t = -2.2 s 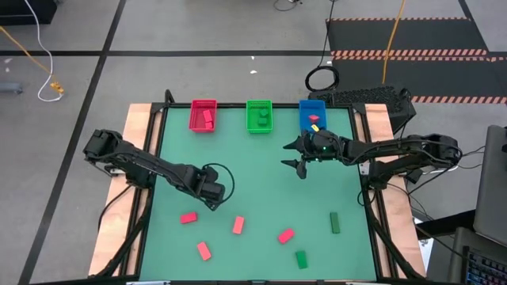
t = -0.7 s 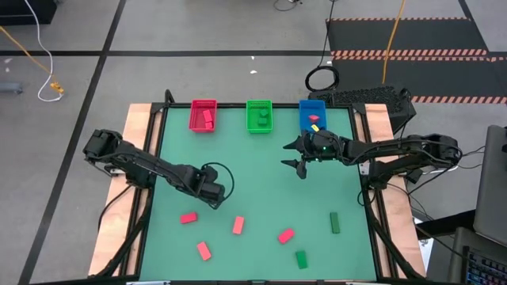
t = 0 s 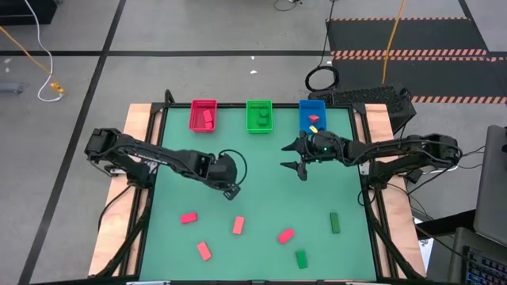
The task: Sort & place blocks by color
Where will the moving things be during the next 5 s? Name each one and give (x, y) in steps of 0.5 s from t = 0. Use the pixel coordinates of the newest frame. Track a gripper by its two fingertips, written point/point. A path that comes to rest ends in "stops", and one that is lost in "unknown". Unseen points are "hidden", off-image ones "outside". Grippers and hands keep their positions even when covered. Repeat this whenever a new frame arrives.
robot's left gripper: (230, 181)/(230, 181) (216, 176)/(224, 185) (210, 177)/(220, 189) (212, 179)/(219, 187) (223, 174)/(227, 178) (262, 156)/(265, 161) (271, 148)/(274, 153) stops
robot's right gripper: (280, 163)/(281, 150) (280, 163)/(281, 150) (280, 163)/(282, 150) (280, 163)/(282, 150) (280, 163)/(281, 150) (277, 173)/(275, 157) (275, 161)/(277, 145) (275, 158)/(277, 147) (276, 156)/(276, 156) (275, 166)/(277, 149) (273, 161)/(276, 142)

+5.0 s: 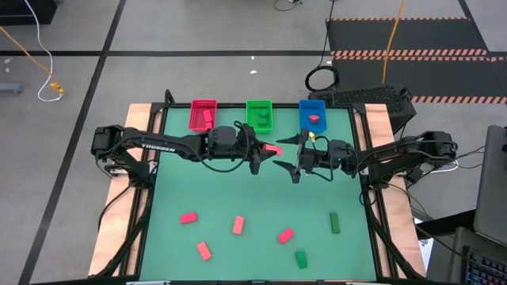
salmon pink block: (273, 150) (273, 150) (276, 142) (280, 135) (285, 129) (294, 124) (302, 120) stops
robot's left gripper: (274, 147)/(276, 152) (274, 147)/(276, 153) (274, 147)/(276, 152) (268, 139)/(272, 148) (250, 128)/(257, 139) (257, 137)/(263, 148) (257, 143)/(263, 154) (253, 154)/(258, 165) (248, 166)/(254, 176) (248, 179)/(254, 190) (247, 179)/(253, 190)
robot's right gripper: (273, 161)/(276, 142) (271, 156)/(274, 144) (272, 151)/(274, 144) (274, 142)/(277, 135) (297, 119)/(302, 115) (310, 116)/(316, 113) (305, 116)/(317, 109) (286, 147)/(288, 137) (291, 207)/(285, 194) (295, 228)/(289, 213) (287, 241)/(280, 227)

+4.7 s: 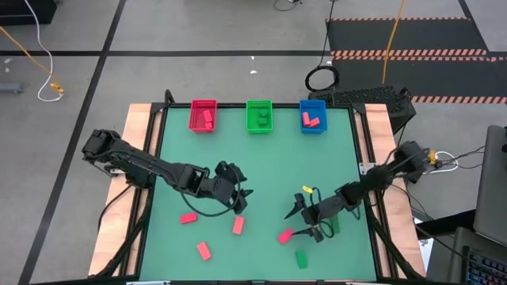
bright red block: (286, 235) (286, 235) (279, 216) (272, 196) (269, 183) (269, 184) (268, 181) (252, 159) (225, 131) (207, 125) hidden
robot's left gripper: (247, 179)/(254, 190) (247, 179)/(253, 190) (247, 179)/(253, 190) (252, 177)/(255, 191) (266, 180)/(264, 191) (267, 182)/(267, 188) (266, 183)/(266, 185) (251, 166)/(251, 168) (213, 118)/(215, 120) (200, 111)/(202, 113) (199, 112)/(207, 118)
robot's right gripper: (291, 234)/(284, 219) (286, 240)/(279, 227) (281, 233)/(278, 227) (267, 194)/(267, 187) (267, 188)/(266, 183) (267, 187)/(266, 182) stops

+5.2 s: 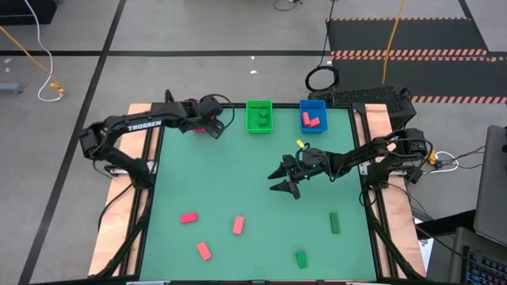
bright red block: (189, 218) (189, 218) (189, 218) hidden hidden hidden hidden hidden (208, 112) stops
robot's left gripper: (204, 115)/(213, 122) (234, 160)/(238, 168) (206, 200)/(209, 208) (188, 213)/(192, 225) (182, 211)/(185, 222) (188, 212)/(190, 218) (204, 160)/(208, 164) (198, 120)/(204, 123) (198, 117)/(208, 120) (214, 126)/(223, 132) (226, 175)/(234, 183)

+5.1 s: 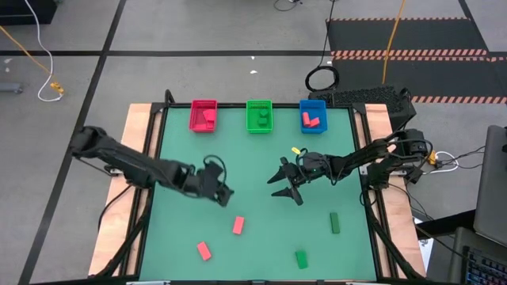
salmon pink block: (238, 225) hidden hidden hidden hidden hidden (269, 195) (271, 194) (279, 175) (290, 142) (302, 110)
robot's left gripper: (226, 185)/(235, 192) (244, 217)/(252, 226) (233, 224)/(243, 233) (229, 222)/(238, 229) (235, 221)/(239, 226) (253, 200)/(256, 206) (263, 194)/(266, 201) (265, 193)/(268, 199) (264, 192)/(267, 202) (247, 185)/(251, 198) (254, 184)/(258, 197)
robot's right gripper: (271, 195)/(267, 183) (270, 193)/(268, 182) (271, 191)/(269, 180) (272, 192)/(269, 180) (272, 192)/(269, 180) (273, 202)/(268, 190) (269, 196)/(266, 183) (270, 200)/(267, 187) (269, 196)/(268, 189) (271, 155)/(273, 150) (298, 113)/(302, 109)

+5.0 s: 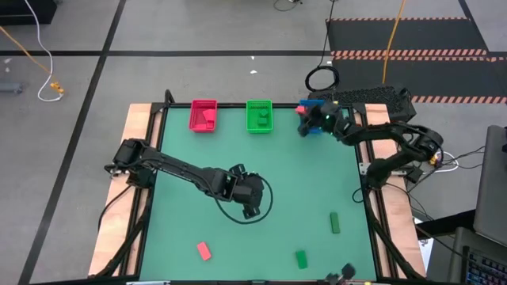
salmon pink block: (302, 110) (314, 114) stops
long dark green block: (335, 222) (335, 222) (335, 222) (335, 222) (335, 222) (335, 222) (335, 222) (335, 222) (338, 220) (316, 182) (299, 156)
robot's left gripper: (254, 184)/(258, 197) (255, 181)/(259, 194) (256, 173)/(262, 186) (273, 157)/(278, 170) (267, 153)/(272, 166) (264, 153)/(269, 166) (264, 153)/(269, 166) (264, 154)/(269, 167) (264, 155)/(269, 168) (266, 155)/(271, 169) (282, 152)/(288, 166)
robot's right gripper: (298, 113)/(302, 109) (308, 110)/(316, 105) (300, 118)/(310, 109) (308, 166)/(316, 157) (321, 194)/(332, 186) (326, 213)/(339, 206) (325, 226)/(338, 219) (332, 221)/(339, 216) (333, 219)/(337, 216) (312, 193)/(313, 191) (302, 145)/(304, 141)

